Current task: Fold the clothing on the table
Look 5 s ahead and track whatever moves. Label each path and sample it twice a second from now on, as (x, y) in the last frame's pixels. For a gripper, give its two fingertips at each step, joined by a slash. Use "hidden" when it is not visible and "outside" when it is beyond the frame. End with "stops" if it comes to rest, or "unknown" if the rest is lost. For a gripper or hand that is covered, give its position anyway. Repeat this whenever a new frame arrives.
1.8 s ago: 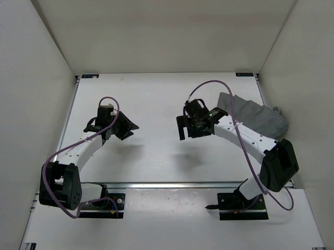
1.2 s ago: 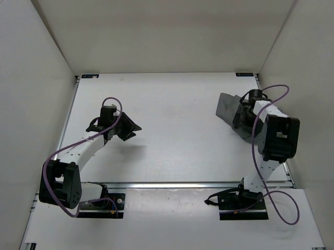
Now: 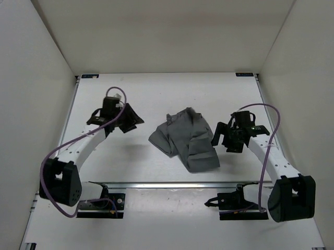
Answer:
grey pleated skirt: (187, 139) (187, 141) (182, 132) (183, 132) (185, 135) (182, 131) (176, 115) (176, 123) (177, 128) (177, 128) (177, 111)
robot's left gripper: (137, 126)/(144, 120) (155, 149)/(165, 145) (152, 140)/(152, 140) (126, 139)/(133, 135) (138, 124)/(147, 120) (148, 133)/(148, 133) (139, 105)/(139, 105) (124, 147)/(134, 141) (131, 143)/(142, 137) (144, 150)/(153, 142) (148, 127)/(148, 127)
robot's right gripper: (211, 145)/(225, 150) (199, 152)/(213, 154) (212, 128)/(212, 128) (229, 141)/(240, 144) (185, 133)/(196, 132) (173, 142)/(175, 141) (194, 100)/(194, 100) (205, 149)/(215, 147) (208, 152)/(218, 155) (200, 155)/(209, 157) (203, 140)/(203, 140)

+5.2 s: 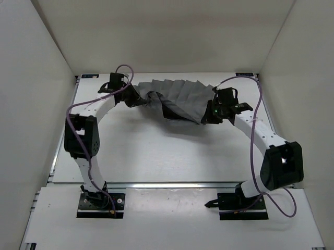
grey pleated skirt: (176, 100) (173, 129) (171, 123) (169, 116) (166, 100) (171, 130) (172, 134) (173, 128) (174, 123) (180, 121) (188, 126)
robot's left gripper: (144, 103)/(145, 103) (127, 147)/(139, 140) (136, 150)/(147, 142) (147, 144)/(147, 144) (142, 104)/(143, 103) (141, 159)/(142, 158) (138, 163)/(139, 163) (133, 118)/(138, 109) (128, 138)/(135, 129) (139, 136)/(139, 136) (159, 141)/(159, 141)
robot's right gripper: (202, 122)/(202, 122) (204, 155)/(204, 155) (202, 154)/(202, 154) (201, 143)/(201, 143) (204, 108)/(204, 108) (203, 162)/(203, 162) (203, 169)/(203, 169) (205, 106)/(211, 109) (211, 135)/(218, 139) (214, 135)/(214, 135) (209, 113)/(209, 113)

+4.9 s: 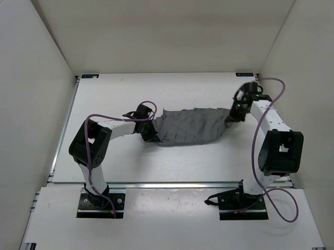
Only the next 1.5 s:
grey pleated skirt: (191, 126) (178, 127) (175, 127) (178, 128)
robot's left gripper: (158, 141)/(158, 141) (157, 140)/(158, 140) (150, 143)/(154, 140) (130, 133)/(134, 128)
robot's right gripper: (225, 121)/(225, 121) (166, 136)/(166, 136) (162, 141)/(162, 141) (164, 139)/(171, 138)

